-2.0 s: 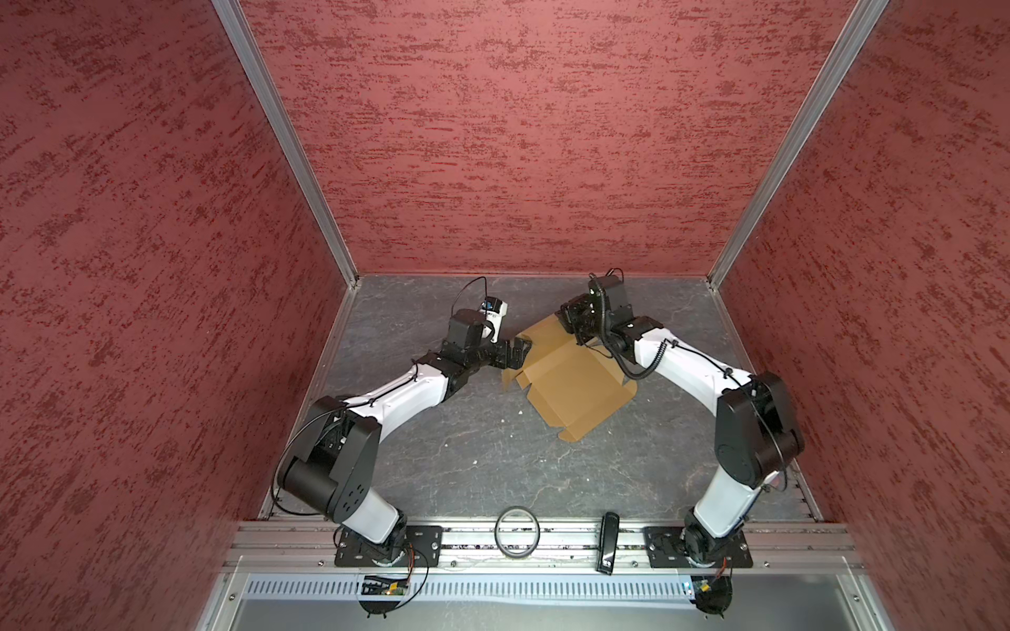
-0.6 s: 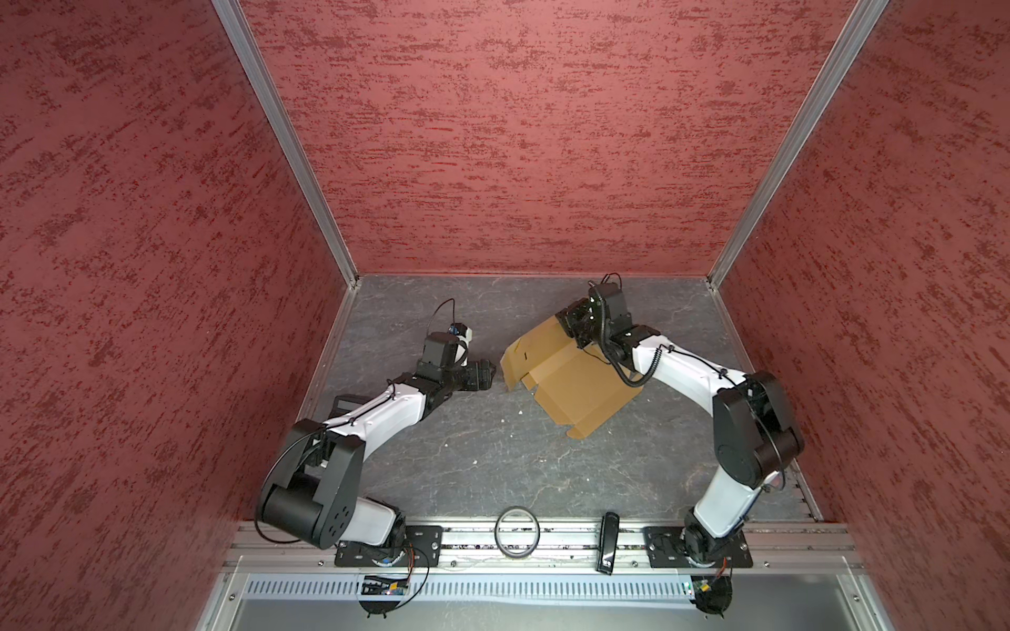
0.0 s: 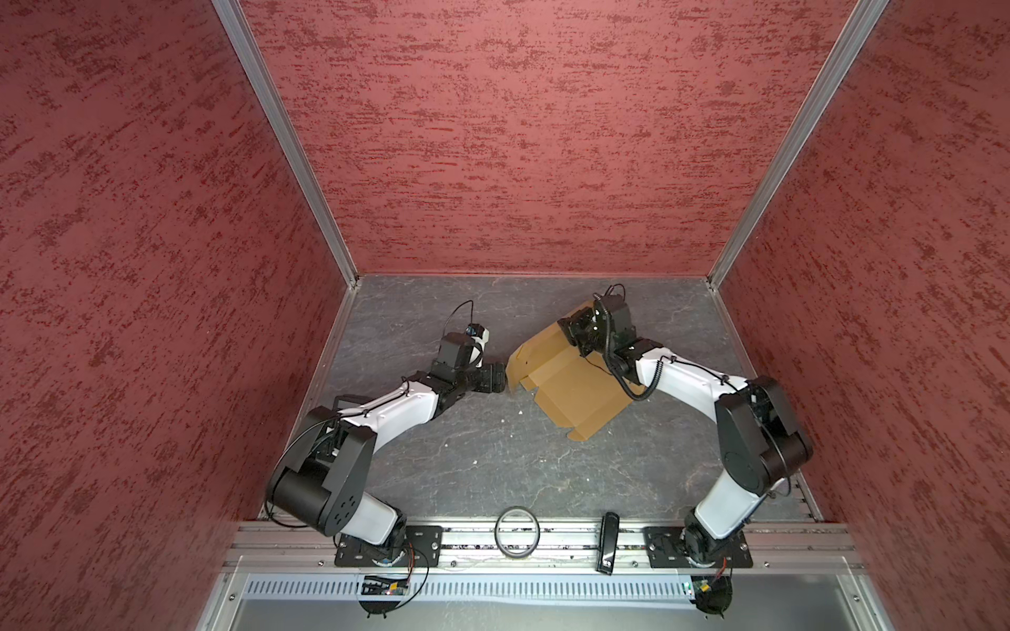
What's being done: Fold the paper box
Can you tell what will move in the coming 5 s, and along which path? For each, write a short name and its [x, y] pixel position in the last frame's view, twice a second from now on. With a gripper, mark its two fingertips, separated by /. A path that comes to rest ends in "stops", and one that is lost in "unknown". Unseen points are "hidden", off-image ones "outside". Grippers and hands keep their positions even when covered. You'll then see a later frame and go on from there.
robot's left gripper: [481, 368]/[509, 371] [490, 369]/[518, 375] [493, 372]/[523, 378] [491, 371]/[523, 377] [496, 373]/[529, 381] [504, 380]/[537, 389] [518, 379]/[547, 387] [526, 373]/[553, 379] [529, 366]/[554, 371] [533, 363]/[549, 366] [528, 360]/[540, 362]

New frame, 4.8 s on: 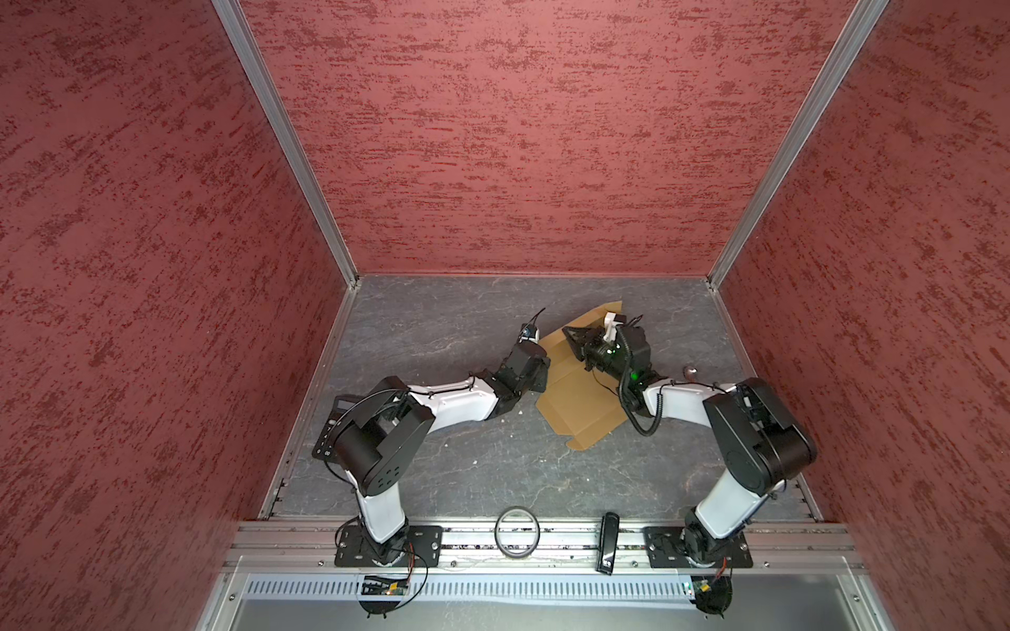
brown cardboard box: [582, 375] [576, 383] [563, 382] [559, 386] [555, 390] [555, 389] [555, 388] [554, 386] [549, 388] stops
robot's left gripper: [530, 362]/[543, 364] [525, 356]/[534, 358] [513, 349]/[521, 351] [513, 347]/[518, 349] [519, 347]/[524, 349] [519, 347]/[524, 350] [518, 348]/[525, 351] [513, 349]/[521, 352] stops
robot's right gripper: [565, 328]/[565, 330] [565, 321]/[566, 330] [573, 332]/[576, 346] [576, 332]/[586, 339] [552, 332]/[555, 333] [541, 337]/[543, 337] stops

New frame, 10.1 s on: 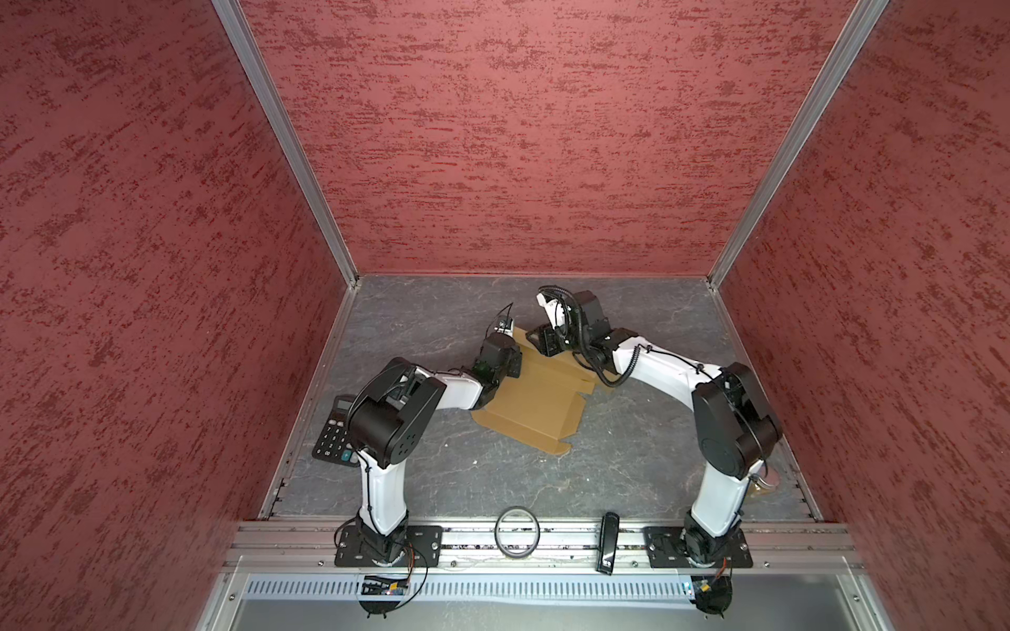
robot's right gripper: [527, 336]/[539, 332] [527, 336]/[539, 332] [526, 337]/[539, 332] [526, 337]/[541, 332] [526, 336]/[543, 332] [544, 317]/[566, 313] [562, 337]/[585, 338] [563, 322]/[587, 327] [562, 330]/[584, 336] [556, 332]/[575, 338] [557, 329]/[566, 333]

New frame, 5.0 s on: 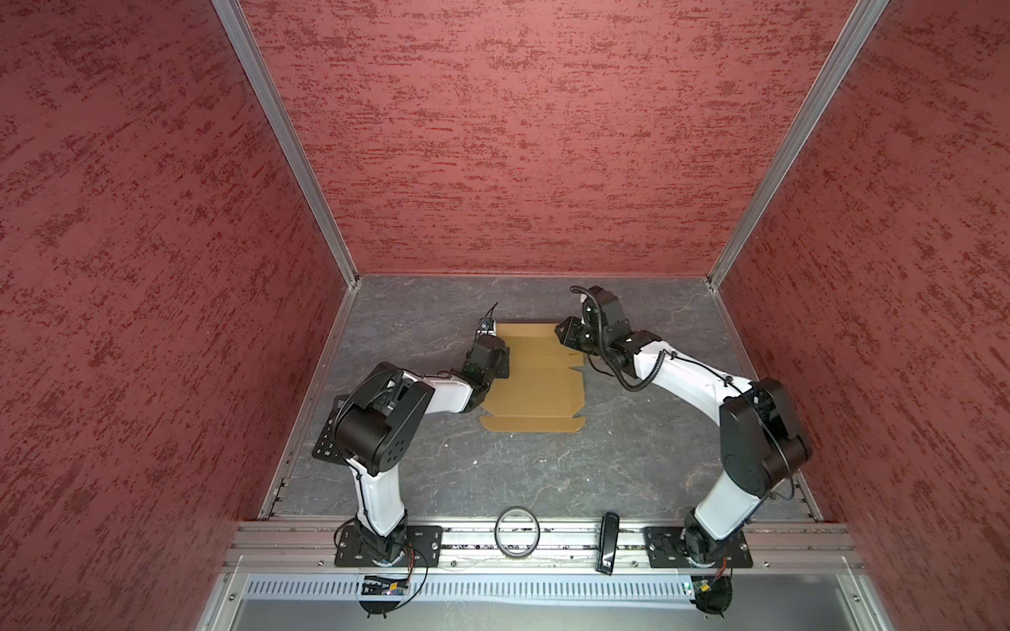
robot's right gripper: [557, 329]/[566, 333] [556, 326]/[569, 331] [572, 336]/[592, 343] [569, 364]/[591, 368] [562, 367]/[585, 371] [563, 365]/[586, 370] [558, 364]/[581, 369] [552, 362]/[572, 364] [543, 367]/[562, 368] [544, 365]/[564, 365] [586, 338]/[611, 340]

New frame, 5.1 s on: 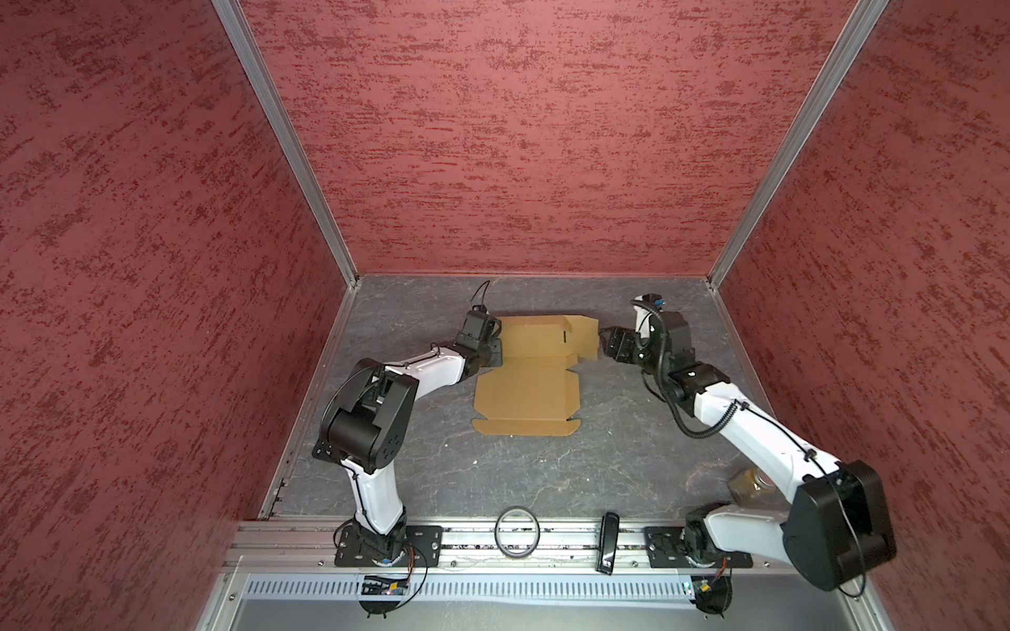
robot's right gripper: [602, 331]/[627, 336] [619, 333]/[640, 339] [594, 331]/[614, 332] [581, 338]/[601, 337] [585, 348]/[607, 347] [594, 351]/[616, 349] [579, 338]/[594, 335] [573, 340]/[578, 339] [569, 341]/[573, 340] [565, 340]/[570, 340] [562, 348]/[566, 348]

